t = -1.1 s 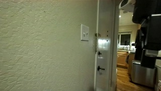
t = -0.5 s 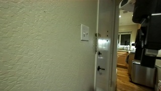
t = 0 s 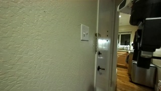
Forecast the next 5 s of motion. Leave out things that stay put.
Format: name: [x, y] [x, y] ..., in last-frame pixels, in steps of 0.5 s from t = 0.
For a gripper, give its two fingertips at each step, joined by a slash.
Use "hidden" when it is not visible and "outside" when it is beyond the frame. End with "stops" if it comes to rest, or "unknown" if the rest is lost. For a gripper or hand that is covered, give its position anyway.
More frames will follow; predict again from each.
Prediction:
black robot gripper: [143, 68]/[136, 61] [123, 59]/[126, 55] [108, 50]/[114, 49] [99, 45]/[105, 45] [97, 45]/[103, 45] [97, 43]/[103, 43] [95, 39]/[100, 39] [92, 35]/[95, 35] [90, 31]/[92, 31] [88, 30]/[90, 30] [87, 30]/[89, 30]

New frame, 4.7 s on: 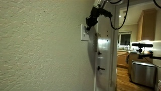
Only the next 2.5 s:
black robot gripper: [87, 30]/[89, 30] [87, 30]/[89, 31] [87, 31]/[89, 32] [88, 34]/[89, 35] [91, 37]/[92, 37] [94, 39]/[95, 40]

